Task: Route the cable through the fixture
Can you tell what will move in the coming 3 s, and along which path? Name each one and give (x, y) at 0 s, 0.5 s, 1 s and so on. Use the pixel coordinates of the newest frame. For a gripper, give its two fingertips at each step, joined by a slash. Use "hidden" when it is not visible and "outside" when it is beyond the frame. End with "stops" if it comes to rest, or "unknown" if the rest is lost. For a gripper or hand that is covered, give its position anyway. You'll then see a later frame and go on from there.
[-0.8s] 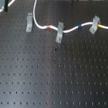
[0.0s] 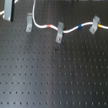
robot gripper: outside outside outside (26, 2)/(28, 1) (24, 2)/(26, 2) (24, 6)/(26, 5) (24, 9)/(26, 8)

